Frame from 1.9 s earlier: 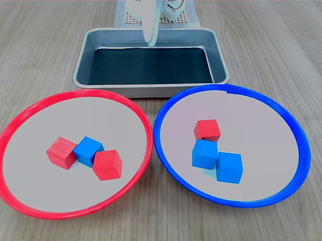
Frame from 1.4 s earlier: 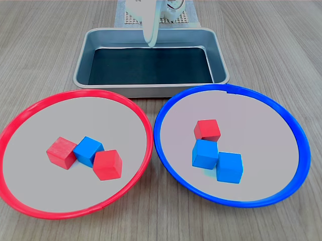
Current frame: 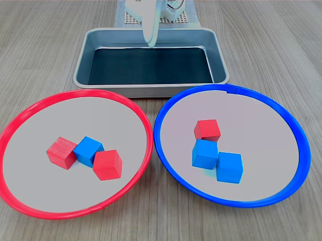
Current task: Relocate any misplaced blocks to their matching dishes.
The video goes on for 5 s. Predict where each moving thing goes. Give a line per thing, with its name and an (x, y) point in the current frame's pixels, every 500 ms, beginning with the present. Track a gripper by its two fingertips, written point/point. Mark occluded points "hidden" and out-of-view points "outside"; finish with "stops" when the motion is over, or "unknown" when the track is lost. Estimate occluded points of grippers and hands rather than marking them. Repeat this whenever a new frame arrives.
blue cube: (89, 152) (89, 152) (89, 152) (89, 152) (89, 152) (89, 152) (89, 152) (89, 152) (89, 152) (132, 140) (186, 126)
red cube: (108, 165) (108, 165) (108, 165) (108, 165) (108, 165) (108, 165) (108, 165) (108, 165) (108, 165) (103, 162) (98, 160)
white robot gripper: (148, 42)/(151, 46) (148, 42)/(151, 46) (113, 20)/(121, 25) (89, 26)/(90, 36) (80, 75)/(60, 94) (80, 108)/(47, 137) (92, 119)/(61, 152) (99, 130)/(71, 161) (99, 139)/(75, 168) (138, 131)/(124, 158) (186, 118)/(185, 143)

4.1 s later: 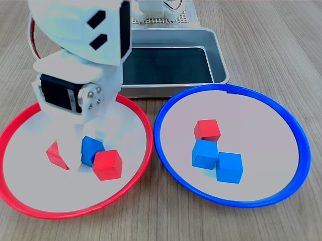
blue cube: (89, 152) (143, 138) (197, 124) (251, 109) (252, 125) (253, 141) (253, 149) (253, 154) (252, 160) stops
red cube: (108, 165) (102, 162) (97, 159) (92, 156) stops
white robot gripper: (99, 141)/(75, 169) (147, 129)/(137, 155) (196, 116)/(198, 140) (244, 103)/(259, 126) (246, 119)/(259, 142) (248, 134)/(260, 158) (229, 126)/(250, 144) (204, 111)/(237, 122) (180, 96)/(225, 100) (181, 105)/(227, 106) (180, 113)/(227, 112)

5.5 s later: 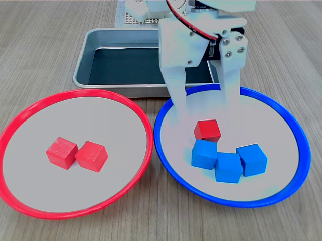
red cube: (207, 132) (207, 132) (207, 132) (206, 133) (205, 134) (203, 134) (203, 132) (158, 121) (111, 112) (106, 129) (106, 150)
white robot gripper: (184, 126)/(233, 124) (188, 138)/(229, 131) (188, 141)/(226, 137) (188, 143)/(224, 140) (187, 146)/(222, 143) (188, 144)/(219, 141) (188, 141)/(217, 138) (144, 125)/(171, 133) (98, 109)/(122, 130) (94, 126)/(116, 147) (98, 139)/(119, 158)

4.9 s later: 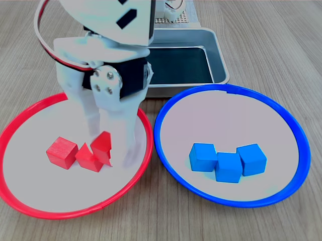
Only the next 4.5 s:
red cube: (106, 149) (106, 155) (107, 162) (107, 167) stops
white robot gripper: (94, 146)/(117, 167) (114, 110)/(129, 122) (134, 73)/(142, 78) (150, 43)/(153, 43) (151, 41)/(154, 42) (153, 39)/(155, 42) (150, 42)/(153, 46) stops

